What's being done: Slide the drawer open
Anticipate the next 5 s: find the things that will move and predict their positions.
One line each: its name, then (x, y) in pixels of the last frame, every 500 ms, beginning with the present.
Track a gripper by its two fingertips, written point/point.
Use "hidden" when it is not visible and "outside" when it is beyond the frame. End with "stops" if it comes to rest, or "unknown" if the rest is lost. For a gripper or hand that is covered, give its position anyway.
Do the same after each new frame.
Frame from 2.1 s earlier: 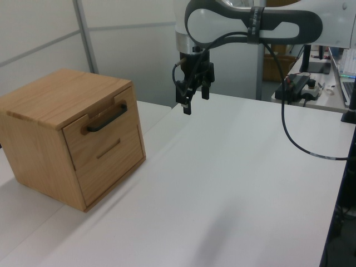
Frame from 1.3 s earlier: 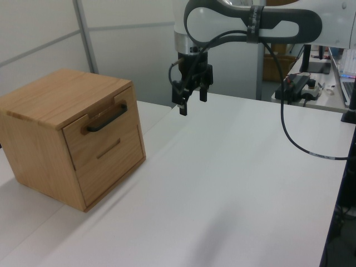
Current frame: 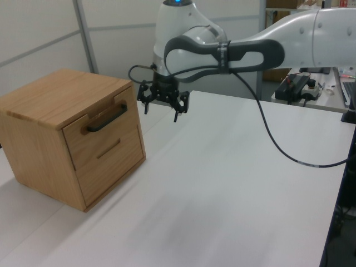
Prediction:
wooden drawer with black handle: (77, 122) (77, 122) (77, 122) (77, 122) (77, 122) (81, 123) (92, 126) (108, 130) (121, 134) (129, 136) (135, 138)
gripper: (174, 121)/(147, 113) (149, 123)/(124, 112) (133, 124)/(111, 112) (130, 133)/(110, 122) (121, 129)/(112, 124) (121, 125)/(116, 123) (133, 128)/(131, 127) (152, 132)/(149, 131) (170, 135)/(167, 134) (180, 137)/(177, 136) (184, 138)/(182, 137)

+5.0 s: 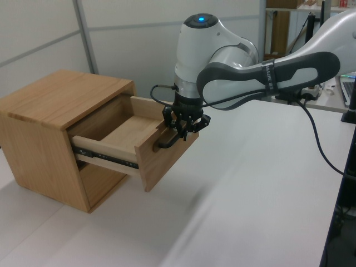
gripper: (184, 138)/(182, 137) (197, 135)/(179, 132) (205, 121)/(174, 118) (218, 117)/(198, 131) (224, 107)/(213, 124) (222, 109)/(212, 127) (218, 108)/(207, 125) (216, 107)/(205, 124) stops

